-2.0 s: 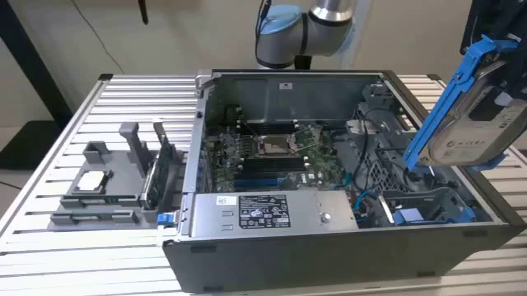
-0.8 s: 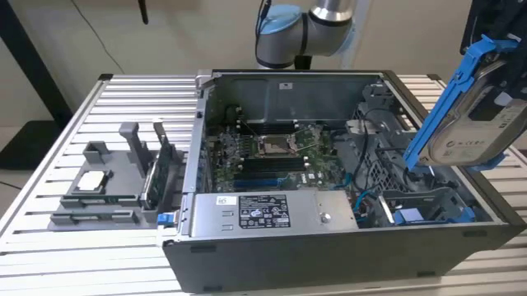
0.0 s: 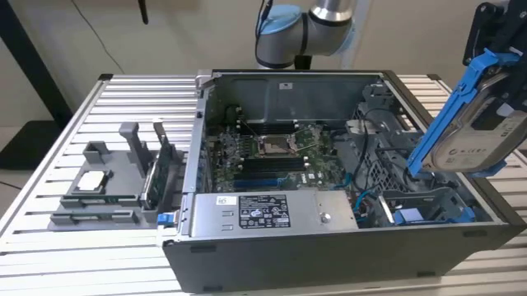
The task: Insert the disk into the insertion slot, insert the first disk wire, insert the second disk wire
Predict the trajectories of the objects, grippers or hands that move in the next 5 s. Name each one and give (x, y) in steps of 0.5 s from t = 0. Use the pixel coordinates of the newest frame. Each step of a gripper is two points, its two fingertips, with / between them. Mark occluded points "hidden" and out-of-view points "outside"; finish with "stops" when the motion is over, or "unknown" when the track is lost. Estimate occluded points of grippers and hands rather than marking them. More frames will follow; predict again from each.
hard disk in blue caddy: (480, 119) (471, 136) (461, 150) (451, 163) (446, 169) (442, 173) (439, 178) (434, 185) (429, 194) (424, 202) (419, 210)
gripper: (466, 114)/(480, 128) (458, 128)/(471, 142) (449, 137)/(460, 151) (440, 152)/(450, 166) (436, 157)/(446, 171) (433, 161)/(443, 175) (429, 165)/(438, 179) (426, 168)/(435, 182) (426, 167)/(436, 183) (427, 158)/(443, 180) (433, 149)/(449, 171)

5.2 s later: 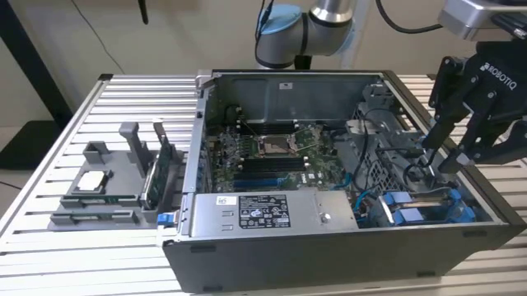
gripper: (430, 147)/(446, 169) (420, 143)/(435, 165) (419, 143)/(433, 165) (418, 144)/(432, 165) (416, 146)/(430, 168) (414, 148)/(427, 170) (412, 149)/(424, 171) (409, 149)/(421, 171) (407, 148)/(418, 170) (405, 144)/(415, 166) (407, 139)/(417, 161)

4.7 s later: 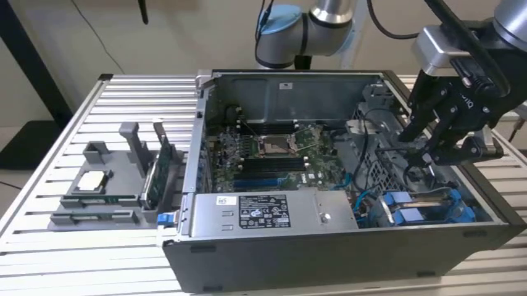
gripper: (405, 141)/(415, 163) (409, 139)/(419, 161) (411, 141)/(421, 163) (411, 141)/(416, 154) (410, 140)/(415, 153) (410, 140)/(415, 153) (411, 143)/(413, 150) (411, 144)/(413, 150) (411, 145)/(414, 150) (412, 147)/(414, 152) (415, 152)/(417, 157)

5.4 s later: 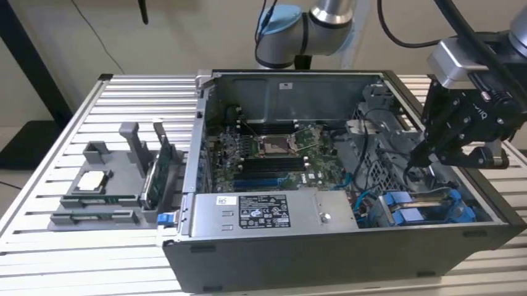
black disk cable: (399, 155) (402, 157) (405, 160) (407, 160) (408, 160) (409, 160) (411, 160) (412, 161) (414, 162) stops
gripper: (417, 156)/(420, 162) (423, 163)/(426, 169) (427, 167)/(430, 172) (431, 168)/(434, 174) (431, 168)/(434, 174) (431, 169)/(434, 174) (433, 170)/(436, 175) (436, 171)/(439, 176) (436, 174)/(439, 179) (437, 178)/(440, 183) (439, 180)/(443, 185)

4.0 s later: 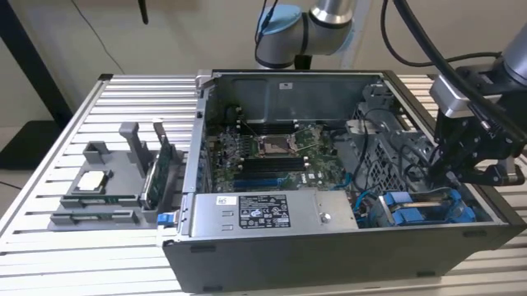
gripper: (436, 174)/(439, 179) (437, 178)/(440, 183) (439, 180)/(443, 185) (440, 182)/(443, 187) (439, 183)/(442, 189) (439, 185)/(442, 190) (438, 185)/(441, 191) (437, 187)/(440, 193) (435, 189)/(438, 195) (435, 182)/(442, 196) (442, 173)/(450, 187)

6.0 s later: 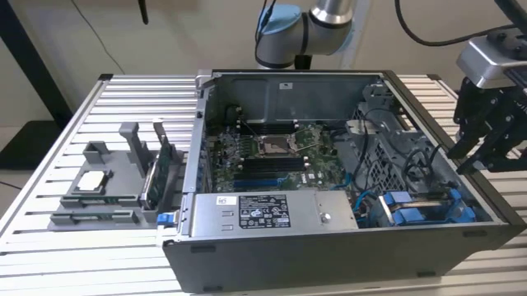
gripper: (454, 158)/(463, 172) (457, 153)/(467, 168) (457, 153)/(467, 168) (457, 153)/(467, 168) (460, 150)/(470, 165) (462, 148)/(472, 162) (461, 146)/(471, 161) (460, 144)/(470, 158) (458, 142)/(468, 156) stops

